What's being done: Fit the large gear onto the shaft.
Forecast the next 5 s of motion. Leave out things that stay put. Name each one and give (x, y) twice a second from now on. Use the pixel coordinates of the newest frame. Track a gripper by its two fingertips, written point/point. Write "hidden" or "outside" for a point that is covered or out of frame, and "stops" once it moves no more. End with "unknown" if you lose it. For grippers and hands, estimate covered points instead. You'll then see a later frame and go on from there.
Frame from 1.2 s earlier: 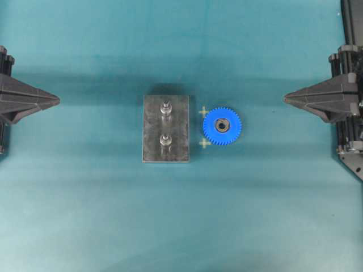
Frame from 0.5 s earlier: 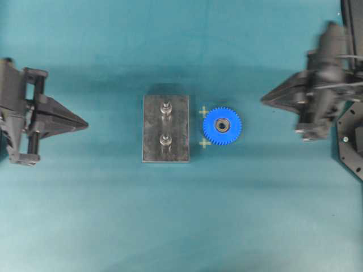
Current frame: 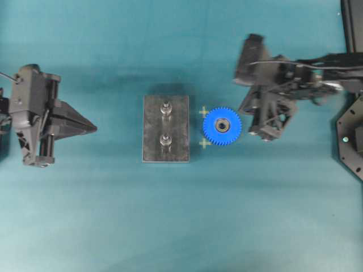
large blue gear: (222, 126) (222, 126) (222, 126) (222, 126) (222, 126) (222, 126) (222, 126) (222, 126) (214, 120) (193, 108) (175, 102)
robot's right gripper: (242, 110)/(242, 109) (230, 129)/(235, 101) (221, 123)/(227, 96) (220, 124)/(226, 98) (220, 127)/(225, 101) (226, 129)/(232, 103) (225, 130)/(231, 104) (226, 126)/(230, 109) (224, 122)/(228, 106) (197, 100)/(203, 83) (172, 97)/(177, 80)

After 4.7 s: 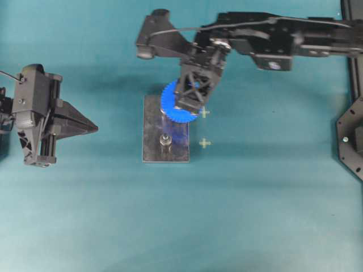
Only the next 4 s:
large blue gear: (181, 102) (171, 102) (166, 101) (167, 101) (166, 105) stops
robot's right gripper: (185, 97)/(190, 80) (167, 97)/(173, 80) (168, 95)/(174, 79) (169, 96)/(175, 80) (168, 98)/(175, 76) (166, 103)/(174, 80) (170, 121)/(177, 98) (162, 109)/(169, 86) (174, 77)/(178, 60)

